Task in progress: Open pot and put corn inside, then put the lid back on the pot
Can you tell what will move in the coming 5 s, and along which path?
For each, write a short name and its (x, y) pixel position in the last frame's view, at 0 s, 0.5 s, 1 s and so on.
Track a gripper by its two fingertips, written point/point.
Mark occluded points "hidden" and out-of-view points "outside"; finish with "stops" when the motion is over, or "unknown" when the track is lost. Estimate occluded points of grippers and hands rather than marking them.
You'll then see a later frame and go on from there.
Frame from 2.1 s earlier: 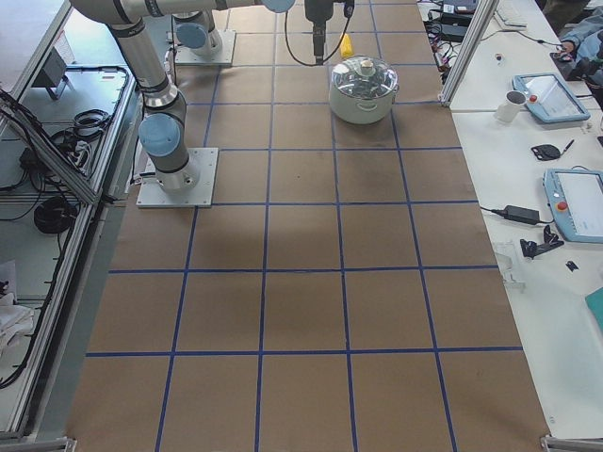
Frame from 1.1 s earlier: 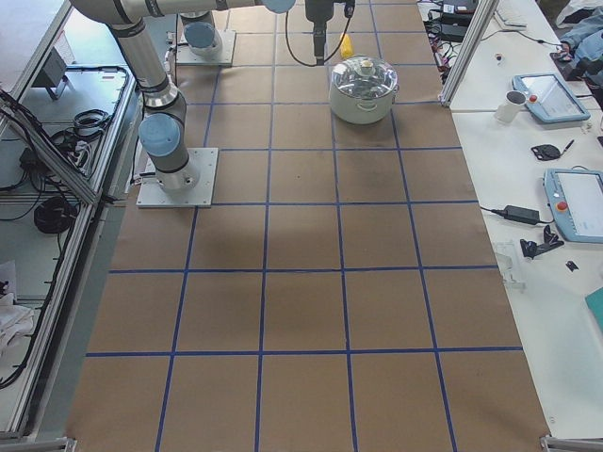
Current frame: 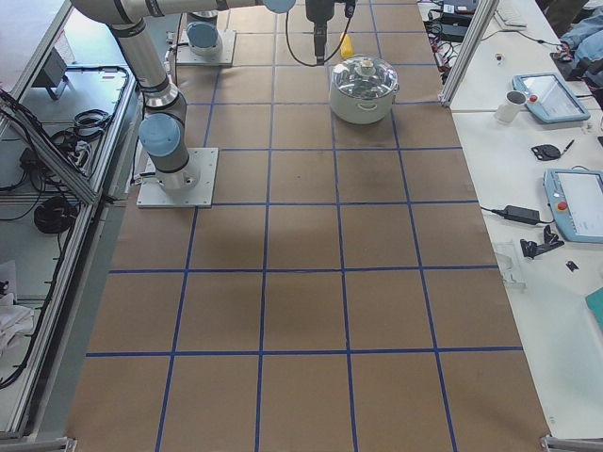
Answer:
glass pot lid: (364, 76) (364, 76) (364, 76) (364, 76) (364, 76) (364, 76) (363, 76) (352, 74) (342, 72) (332, 70) (329, 72)
yellow corn cob: (346, 46) (346, 46) (346, 46) (346, 46) hidden hidden hidden hidden hidden (358, 25) (361, 43)
robot's left gripper: (351, 14)/(333, 17) (357, 32)/(338, 33) (357, 42)/(338, 42) (356, 46)/(337, 46) (355, 47)/(337, 46) (353, 49)/(337, 49) (348, 43)/(340, 43) (350, 25)/(341, 26) (353, 20)/(347, 21) (358, 25)/(351, 28) (366, 44)/(359, 47)
robot's right gripper: (323, 49)/(321, 66) (322, 50)/(321, 67) (333, 50)/(332, 68) (365, 52)/(365, 69) (369, 57)/(368, 74) (369, 60)/(369, 76) (369, 67)/(369, 75) (372, 60)/(372, 69) (362, 46)/(363, 55) (337, 56)/(338, 65) (329, 59)/(330, 68)

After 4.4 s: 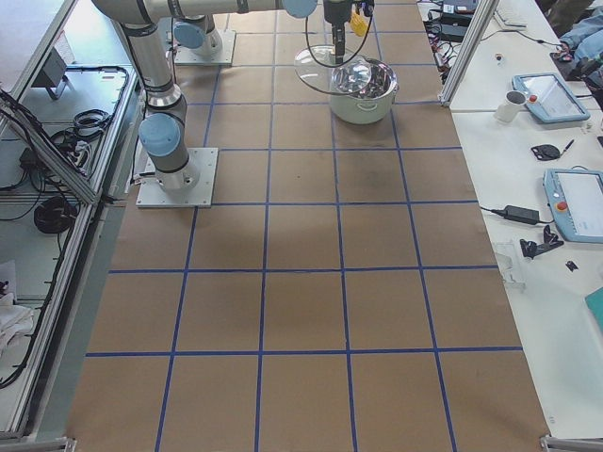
glass pot lid: (333, 70) (329, 72) (326, 74) (324, 75) (324, 75) (325, 75) (338, 73) (358, 71) (365, 72) stops
yellow corn cob: (357, 23) (361, 41) (364, 59) (365, 75) (363, 88) stops
robot's left gripper: (357, 24)/(350, 26) (365, 41)/(358, 44) (369, 61)/(362, 64) (367, 72)/(360, 75) (371, 69)/(356, 76) (370, 54)/(350, 64) (360, 33)/(346, 42) (347, 6)/(343, 15) outside outside outside
robot's right gripper: (339, 54)/(340, 64) (329, 59)/(331, 68) (330, 59)/(331, 69) (330, 59)/(331, 69) (330, 59)/(331, 69) (330, 59)/(332, 69) (340, 57)/(341, 67) (364, 55)/(366, 65) (372, 60)/(373, 69) (371, 62)/(371, 71) (370, 64)/(370, 73)

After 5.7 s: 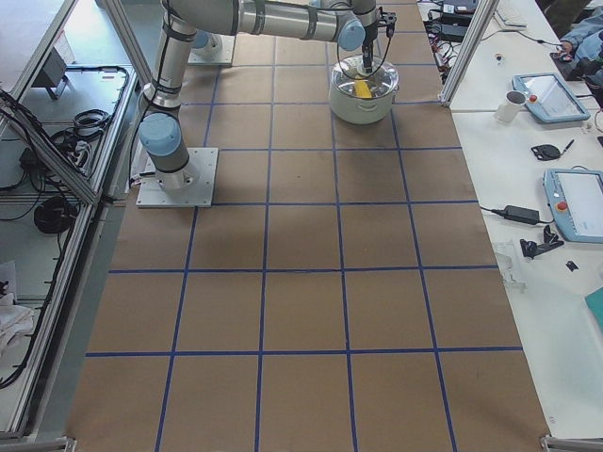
robot's right gripper: (371, 65)/(370, 74) (370, 65)/(370, 74) (370, 66)/(369, 74) (369, 66)/(368, 75) (369, 67)/(368, 75) (368, 52)/(367, 69) (353, 47)/(352, 64) (328, 42)/(327, 59) (325, 40)/(323, 57) stops

